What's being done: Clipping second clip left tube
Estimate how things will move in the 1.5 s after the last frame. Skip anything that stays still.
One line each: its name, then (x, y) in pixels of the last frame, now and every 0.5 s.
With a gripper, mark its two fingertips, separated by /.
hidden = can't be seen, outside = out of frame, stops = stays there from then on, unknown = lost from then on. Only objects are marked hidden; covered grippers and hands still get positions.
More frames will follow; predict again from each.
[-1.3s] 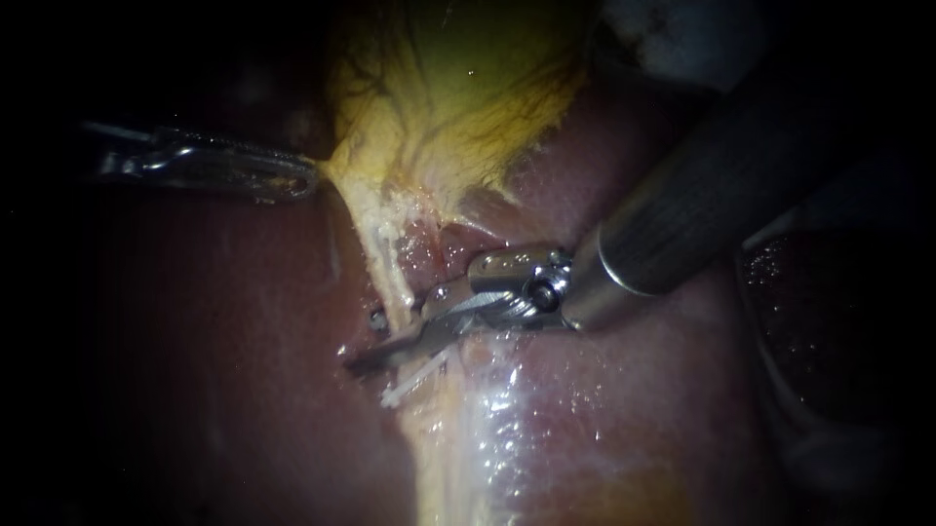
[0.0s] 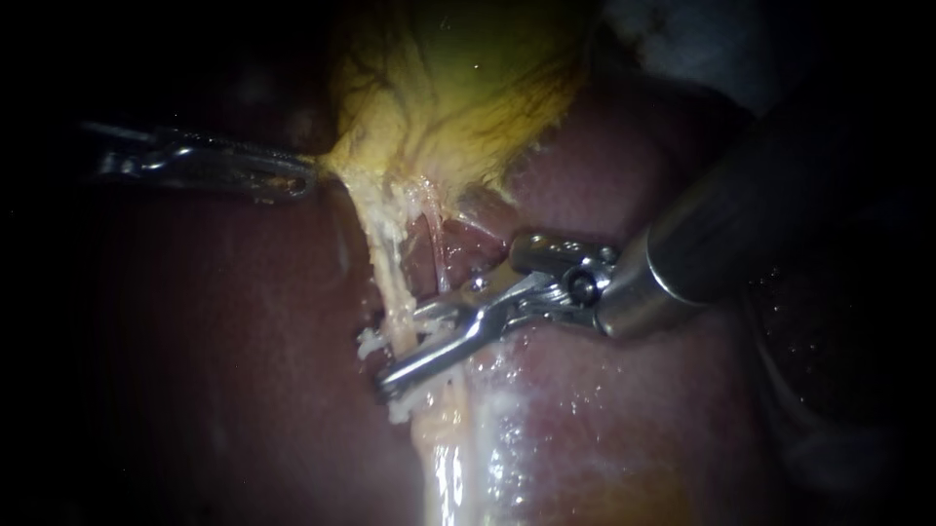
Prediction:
white surgical clip: (405, 359) (400, 384) (395, 396) (390, 402)
right gripper: (382, 390)/(369, 336) (377, 420)/(362, 367) (368, 426)/(354, 390) (355, 420)/(345, 397)

